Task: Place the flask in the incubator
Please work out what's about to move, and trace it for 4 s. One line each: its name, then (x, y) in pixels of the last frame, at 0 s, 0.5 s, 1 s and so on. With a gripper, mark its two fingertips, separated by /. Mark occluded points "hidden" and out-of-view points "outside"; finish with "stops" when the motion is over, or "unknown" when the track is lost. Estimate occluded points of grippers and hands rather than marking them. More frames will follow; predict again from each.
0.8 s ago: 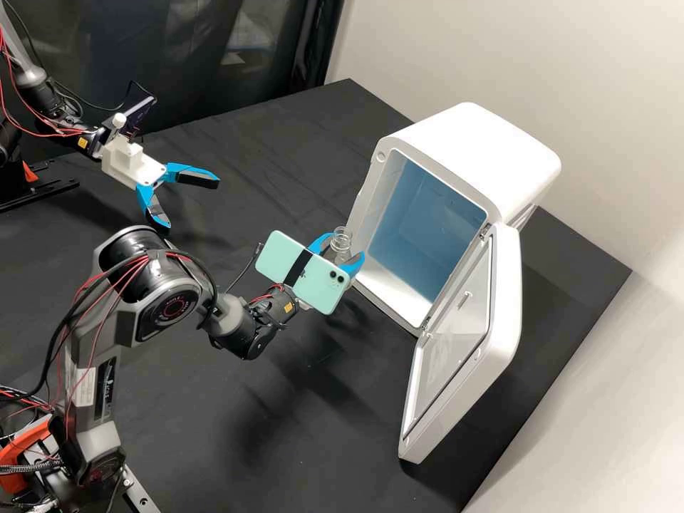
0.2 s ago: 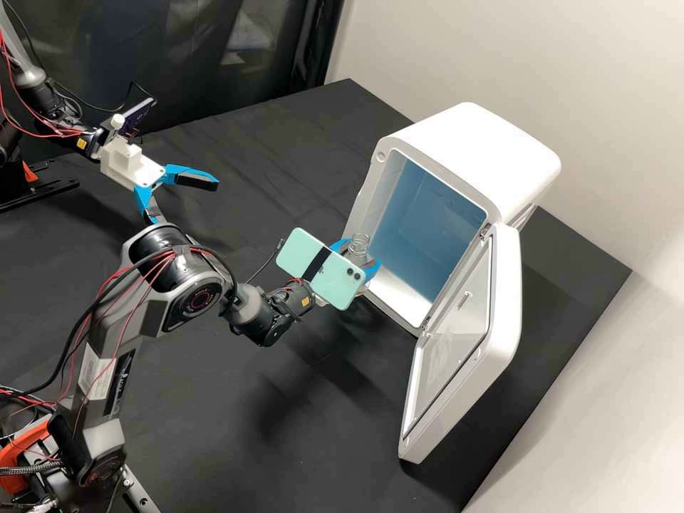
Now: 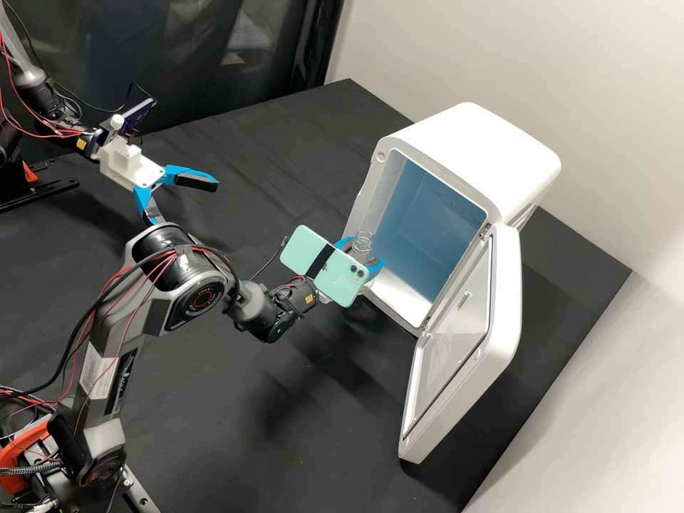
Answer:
clear glass flask: (360, 264) (372, 262) (384, 264) (396, 266) (404, 266) (411, 267) (415, 266) (416, 263) (417, 261)
robot's left gripper: (160, 226)/(211, 182) (160, 227)/(211, 183) (160, 227)/(212, 183) (159, 227)/(212, 183) (162, 225)/(213, 181) (171, 219)/(217, 175) stops
robot's right gripper: (367, 274) (379, 272) (392, 279) (404, 278) (413, 283) (422, 280) (425, 282) (426, 278) (420, 270)

